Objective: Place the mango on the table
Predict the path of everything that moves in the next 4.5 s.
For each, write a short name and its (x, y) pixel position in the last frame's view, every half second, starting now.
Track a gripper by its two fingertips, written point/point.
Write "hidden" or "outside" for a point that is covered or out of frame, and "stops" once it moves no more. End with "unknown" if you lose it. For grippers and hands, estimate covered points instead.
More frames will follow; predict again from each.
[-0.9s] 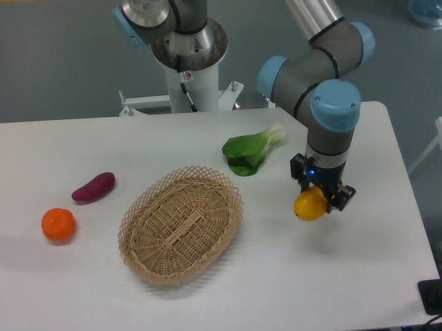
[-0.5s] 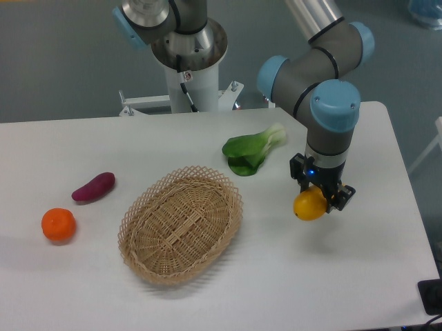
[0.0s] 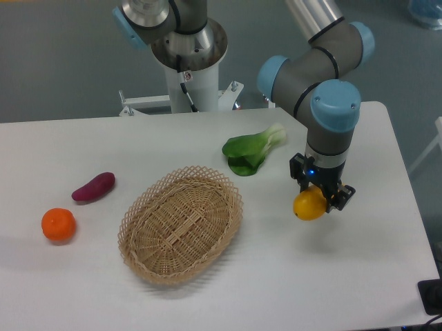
yellow mango: (316, 200) (311, 211) (306, 227) (303, 233) (299, 235) stops
gripper: (322, 206)/(310, 198) (317, 215)/(305, 208) (310, 237)/(298, 230) (309, 238)/(295, 230) (306, 241)/(291, 231) (312, 246)/(284, 228) (315, 247)/(283, 227) (321, 242)/(288, 220) (328, 233)/(294, 210) (335, 220)/(303, 193)

